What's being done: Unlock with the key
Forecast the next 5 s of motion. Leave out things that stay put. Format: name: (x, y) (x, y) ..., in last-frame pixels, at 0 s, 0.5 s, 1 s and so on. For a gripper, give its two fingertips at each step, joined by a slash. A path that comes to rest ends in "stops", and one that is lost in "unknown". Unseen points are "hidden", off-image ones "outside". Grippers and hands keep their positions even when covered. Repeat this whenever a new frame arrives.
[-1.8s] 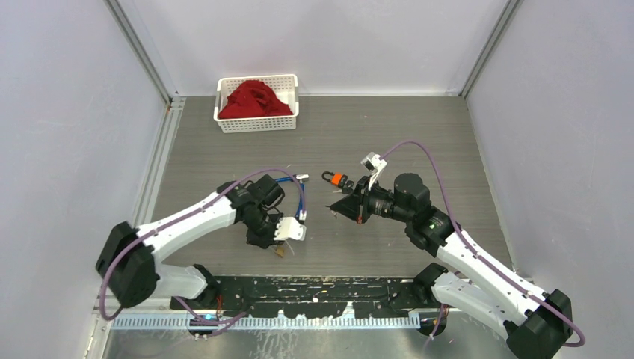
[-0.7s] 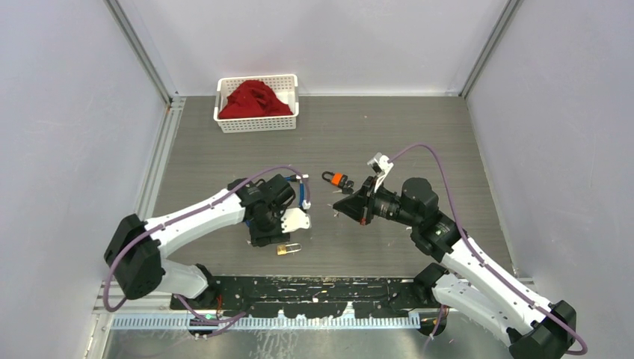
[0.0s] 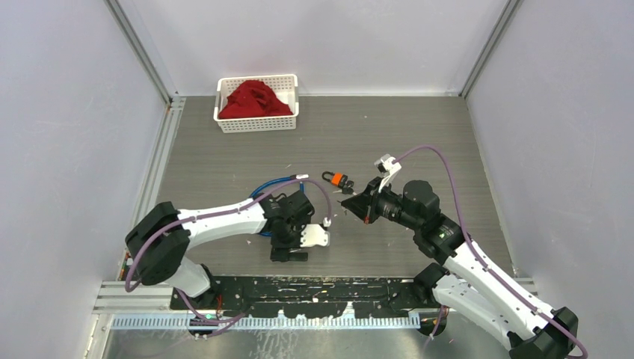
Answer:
small silver key: (340, 203) (344, 200) (348, 196) (349, 196) (350, 196) (351, 196) (352, 196) (354, 195) (355, 195) (356, 195) hidden
robot's left gripper: (287, 236)/(285, 260) (289, 245)/(289, 248) (289, 220)/(289, 221) (284, 224)/(277, 250) (290, 227)/(265, 245) (290, 244)/(261, 255) (295, 241)/(270, 249) (294, 249)/(277, 251) (295, 247)/(282, 248) (293, 250)/(284, 250) (304, 220)/(296, 224)
robot's right gripper: (343, 201)/(344, 201) (344, 201)/(344, 201) (350, 194)/(350, 194) (354, 195)/(354, 195) (352, 195)/(352, 195) (354, 193)/(354, 193) (355, 192)/(355, 192) stops

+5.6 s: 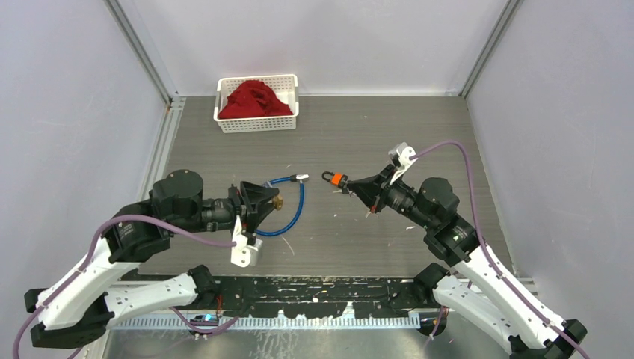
small brass padlock: (276, 202) (277, 192) (275, 176) (270, 160) (270, 159) (272, 164) (272, 164) stops
small silver key: hidden hidden (319, 170) (306, 162) (293, 162) (282, 166) (282, 166) (281, 167) stops
robot's left gripper: (281, 192)/(279, 203) (286, 200)/(284, 210) (284, 183)/(283, 193) (262, 145)/(265, 155) (273, 156)/(275, 167) (273, 157)/(274, 168) (273, 158)/(274, 168) stops
robot's right gripper: (349, 183)/(350, 183) (345, 181)/(345, 181) (332, 177)/(332, 177) (309, 160)/(309, 160) (292, 162)/(292, 161) (285, 165)/(285, 165) (285, 165)/(286, 165) (285, 166)/(285, 166) (283, 166)/(283, 165) stops

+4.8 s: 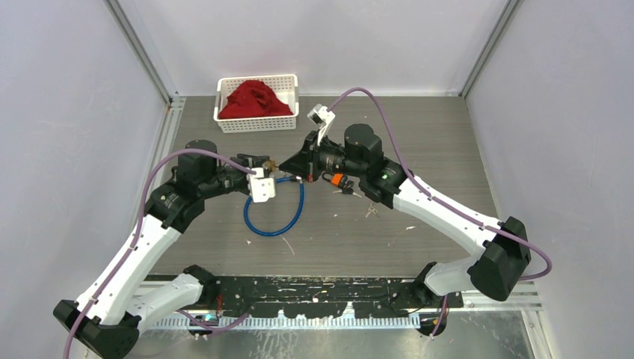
small brass padlock: (268, 166) (267, 167) (266, 169) (266, 171) (266, 175) (267, 177) (268, 179) stops
robot's left gripper: (270, 159)/(271, 169) (267, 160)/(268, 170) (266, 162)/(267, 172) (266, 164)/(267, 174) (264, 168)/(265, 178) (265, 171)/(265, 181) stops
robot's right gripper: (280, 166)/(281, 166) (276, 167)/(277, 167) (275, 170)/(276, 169) (275, 172)/(275, 172) (274, 176)/(274, 176) (274, 178)/(275, 178) stops

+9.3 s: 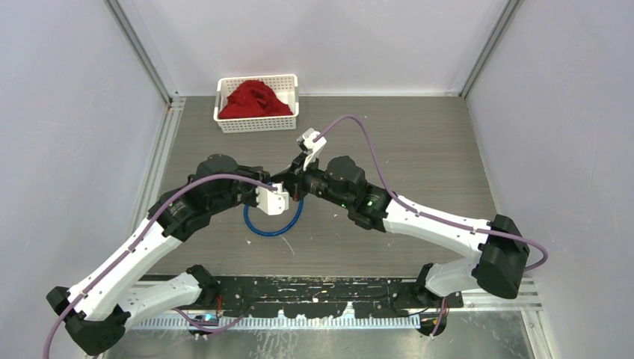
robot's right gripper: (272, 177)/(273, 177) (276, 181)/(277, 181) (274, 179)/(275, 179) (273, 181)/(273, 180) (268, 181)/(268, 181) (263, 179)/(264, 179) (264, 182)/(265, 182) (263, 181)/(263, 181) (258, 181)/(258, 181) (270, 185)/(270, 185) (270, 188)/(270, 188)

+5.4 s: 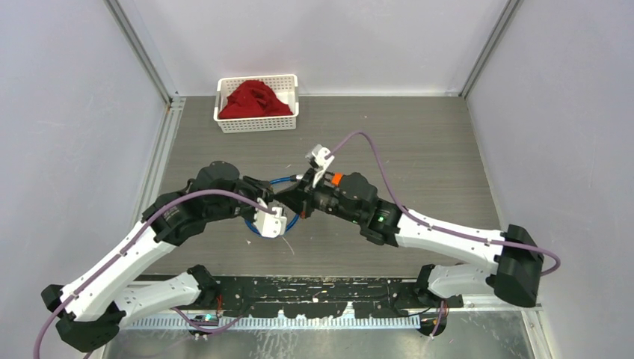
small brass padlock: (271, 192) (278, 208) (283, 219) (283, 215) (282, 214) (282, 214) (282, 215) (281, 220) (280, 226) hidden hidden
small silver key: hidden hidden (315, 223) (313, 226) (313, 226) (311, 224) (310, 223) (310, 222) (310, 222) (319, 215) (331, 209)
robot's left gripper: (272, 186)/(270, 195) (288, 211)/(285, 221) (289, 211)/(286, 219) (288, 206)/(285, 214) (288, 206)/(285, 214) (288, 206)/(284, 215) (288, 207)/(285, 216) (288, 211)/(285, 220) (288, 219)/(284, 225) (281, 233)/(274, 239) (290, 228)/(285, 235)
robot's right gripper: (276, 195)/(276, 194) (330, 213)/(331, 212) (317, 222)/(317, 222) (315, 223)/(315, 222) (314, 223)/(315, 222) (314, 222)/(314, 221) (313, 221)/(314, 220) (313, 220)/(313, 219) (313, 219)/(313, 219) (321, 214)/(322, 214) (338, 207)/(338, 206)

